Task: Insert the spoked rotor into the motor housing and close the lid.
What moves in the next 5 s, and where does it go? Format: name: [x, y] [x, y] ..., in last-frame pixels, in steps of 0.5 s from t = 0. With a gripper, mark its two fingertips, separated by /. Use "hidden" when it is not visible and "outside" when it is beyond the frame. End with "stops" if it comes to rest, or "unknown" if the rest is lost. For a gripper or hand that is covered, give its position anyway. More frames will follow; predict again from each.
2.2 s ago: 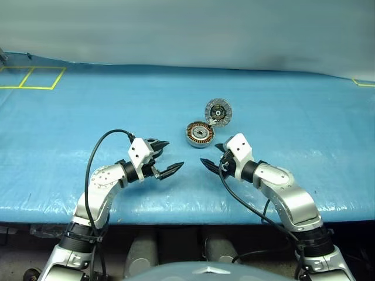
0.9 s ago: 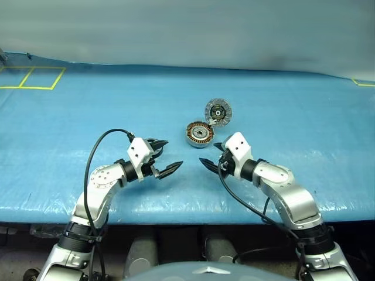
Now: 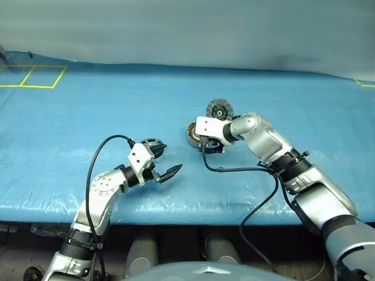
round motor housing with copper coils: [200, 134] [200, 134] [196, 140] [187, 152] [184, 159] stops
round gray motor lid: [219, 112] [219, 113] [213, 117] [200, 126] [192, 131] stops
left gripper: [167, 145]/[183, 164] [164, 146]/[180, 164] [158, 143]/[174, 162] [154, 140]/[169, 159] [154, 140]/[168, 159] [155, 142]/[171, 161] [165, 146]/[179, 169] [176, 150]/[186, 176] [180, 153]/[190, 179] [180, 155]/[191, 180] [176, 155]/[187, 180]
right gripper: [202, 131]/[200, 146] [202, 133]/[200, 145] [198, 139]/[197, 151] [189, 151]/[192, 164] [183, 156]/[188, 171] [179, 149]/[186, 173] [202, 154]/[198, 173] [226, 159]/[210, 173] [227, 163]/[214, 173] [223, 167]/[215, 172] [220, 169]/[215, 173]

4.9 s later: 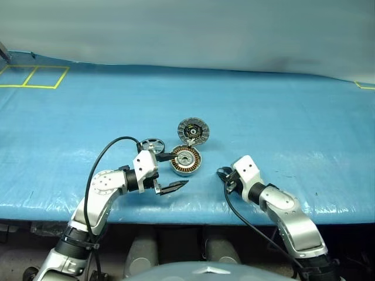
small metal ring: [220, 170] [201, 161] [183, 153] [183, 157] stops
left gripper: [178, 155]/[189, 180] [171, 154]/[183, 178] [166, 153]/[179, 176] [163, 153]/[177, 175] [163, 153]/[177, 174] stops
right gripper: [221, 168]/[216, 172] [202, 159]/[197, 164] [184, 149]/[179, 156] [184, 153]/[180, 158] [186, 154]/[181, 160] [185, 153]/[180, 159] [185, 153]/[180, 158] [185, 153]/[180, 160] [187, 152]/[179, 161] [189, 151]/[178, 161] [183, 151]/[181, 155]

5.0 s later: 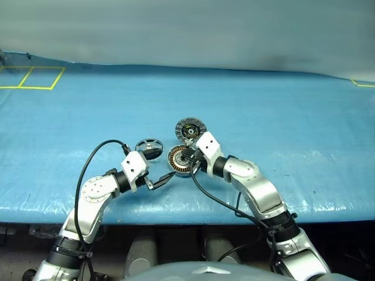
left gripper: [162, 150]/[176, 172] [161, 149]/[175, 171] [159, 148]/[174, 170] [151, 136]/[165, 156] [138, 123]/[148, 145] [138, 119]/[140, 138] [152, 125]/[146, 142] [154, 128]/[148, 142] [151, 131]/[146, 140] [150, 137]/[144, 147] [149, 143]/[142, 154]
right gripper: [183, 151]/[181, 155] [182, 152]/[180, 155] [181, 153]/[178, 156] [177, 154]/[176, 155] [184, 164]/[183, 166] [188, 166]/[186, 168] [195, 174]/[194, 176] [197, 177]/[196, 180] stops

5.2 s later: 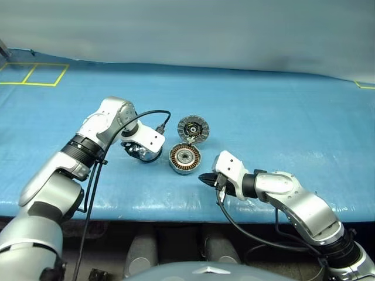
spoked rotor: [149, 151] [149, 153] [152, 154] [161, 149] [174, 145] [181, 148] [186, 152] [189, 153] stops
left gripper: [148, 146]/[141, 157] [150, 147]/[144, 155] [150, 148]/[147, 158] [157, 144]/[157, 156] [169, 140]/[169, 151] [176, 142]/[174, 153] [178, 144]/[174, 159] [179, 144]/[172, 161] [177, 140]/[173, 157] [174, 143]/[172, 161] [171, 149]/[171, 166]
right gripper: [199, 176]/[198, 178] [197, 174]/[197, 177] [200, 166]/[199, 168] [200, 164]/[199, 165] [201, 168]/[200, 170] [205, 170]/[203, 172] [207, 169]/[205, 171] [207, 168]/[206, 170] [212, 169]/[211, 170] [221, 159]/[219, 161] [214, 145]/[212, 147]

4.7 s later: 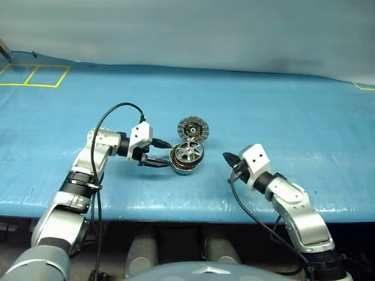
spoked rotor: [189, 153] [189, 153] [189, 153] [189, 153] [189, 153] [188, 153] [185, 153] [183, 155] stops
left gripper: [173, 147]/[171, 164] [171, 150]/[172, 167] [168, 155]/[172, 171] [168, 157]/[173, 173] [167, 157]/[172, 173] [166, 157]/[171, 173] [165, 156]/[171, 172] [165, 156]/[171, 172] [165, 155]/[170, 171] [164, 155]/[169, 170] [163, 152]/[169, 168]
right gripper: [224, 152]/[223, 154] [207, 140]/[205, 143] [191, 146]/[189, 150] [189, 143]/[186, 152] [186, 145]/[183, 151] [185, 148]/[182, 151] [182, 147]/[179, 152] [180, 148]/[178, 153] [180, 148]/[178, 153] [184, 141]/[175, 153] [195, 142]/[187, 152]

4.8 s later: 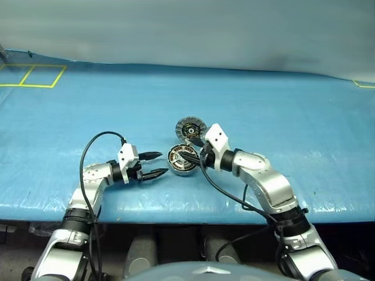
round gray motor lid: [190, 131] [190, 131] [190, 131] [190, 131] [188, 135] [183, 150] [181, 158] stops
left gripper: [163, 154]/[169, 169] [163, 150]/[169, 165] [164, 148]/[171, 164] [163, 149]/[170, 165] [160, 148]/[167, 163] [157, 148]/[165, 162] [157, 149]/[164, 163] [158, 151]/[166, 165] stops
right gripper: [189, 138]/[178, 153] [203, 148]/[200, 152] [218, 133]/[215, 134] [203, 118]/[201, 120] [189, 122]/[187, 124] [181, 141]/[180, 144] [179, 150]/[176, 154] [181, 148]/[174, 155] [182, 145]/[171, 156] [184, 145]/[170, 158] [185, 146]/[169, 161]

